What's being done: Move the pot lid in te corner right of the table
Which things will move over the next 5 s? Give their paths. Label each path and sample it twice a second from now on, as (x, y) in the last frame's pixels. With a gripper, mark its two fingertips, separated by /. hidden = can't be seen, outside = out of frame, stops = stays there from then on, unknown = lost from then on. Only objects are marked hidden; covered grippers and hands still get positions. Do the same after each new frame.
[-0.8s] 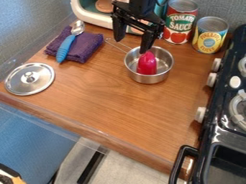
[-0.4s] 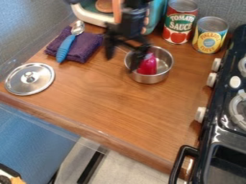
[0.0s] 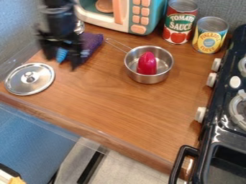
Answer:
round silver pot lid: (30, 79) (30, 79) (30, 79) (30, 79) (28, 79) (26, 83) (40, 75) (79, 70) (119, 89) (139, 104) (147, 112)
black robot gripper: (50, 60)/(74, 70) (23, 65)/(45, 75) (11, 69)/(32, 79) (21, 71)/(40, 80) (25, 75)/(34, 79) (24, 78)/(31, 82) (39, 71)/(46, 74) (79, 66)/(86, 71) (119, 85)/(127, 91) (136, 94)/(147, 103) (139, 91)/(155, 107)

